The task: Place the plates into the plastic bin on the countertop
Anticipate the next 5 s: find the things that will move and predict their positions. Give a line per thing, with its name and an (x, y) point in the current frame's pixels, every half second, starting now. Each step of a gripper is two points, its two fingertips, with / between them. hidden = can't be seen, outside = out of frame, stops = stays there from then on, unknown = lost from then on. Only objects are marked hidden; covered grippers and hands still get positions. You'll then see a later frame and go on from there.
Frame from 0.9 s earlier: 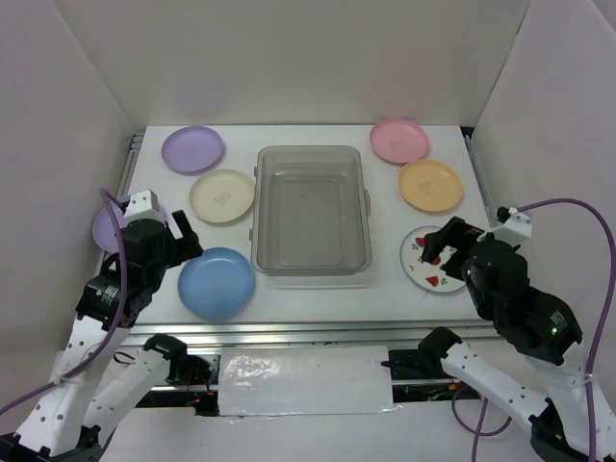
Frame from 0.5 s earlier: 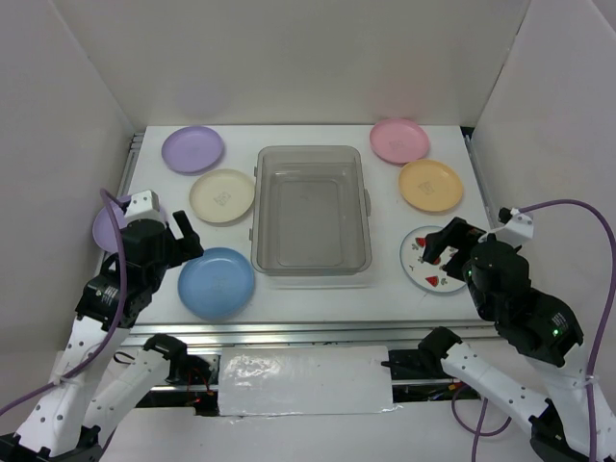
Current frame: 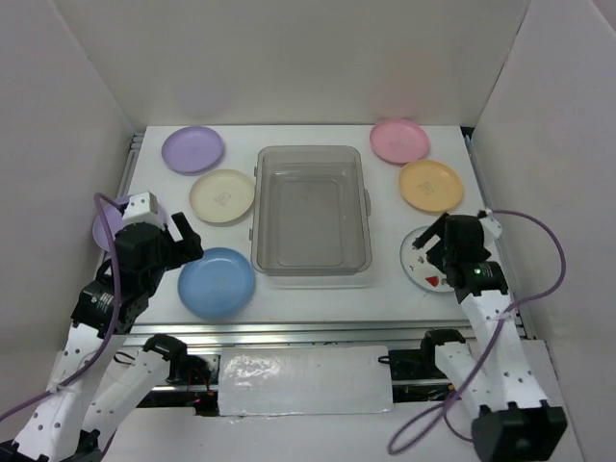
white watermelon-pattern plate: (436, 259) (436, 259) (436, 259) (435, 257) (431, 242) (429, 241) (417, 203) (331, 206) (310, 209) (306, 215) (306, 216)
robot's left gripper: (164, 245)/(199, 235) (166, 245)/(201, 235) (175, 245)/(209, 238) (178, 246)/(213, 239) (178, 246)/(212, 239) (174, 245)/(209, 238) stops
robot's right gripper: (423, 240)/(449, 264) (453, 253)/(466, 285) (456, 271)/(463, 304) (451, 260)/(458, 292) (448, 271)/(448, 272) (450, 269)/(450, 269) (448, 229)/(448, 229) (363, 207)/(363, 207) (343, 208)/(343, 208) (325, 203)/(343, 212) (337, 162)/(364, 179)

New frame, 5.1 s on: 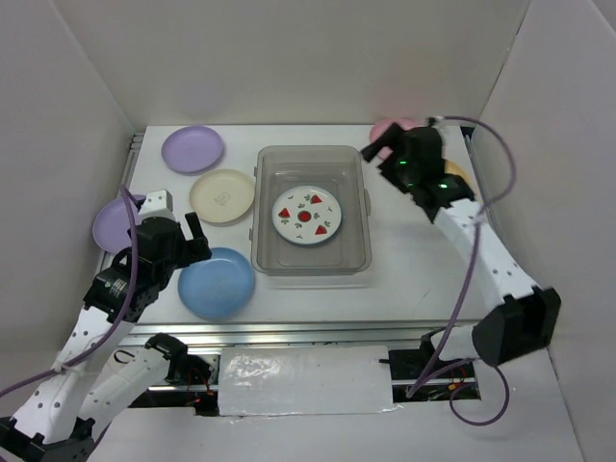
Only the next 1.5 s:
robot's right gripper: (363, 152)/(388, 173) (444, 199)/(456, 227) (440, 197)/(450, 221) (443, 197)/(448, 208)

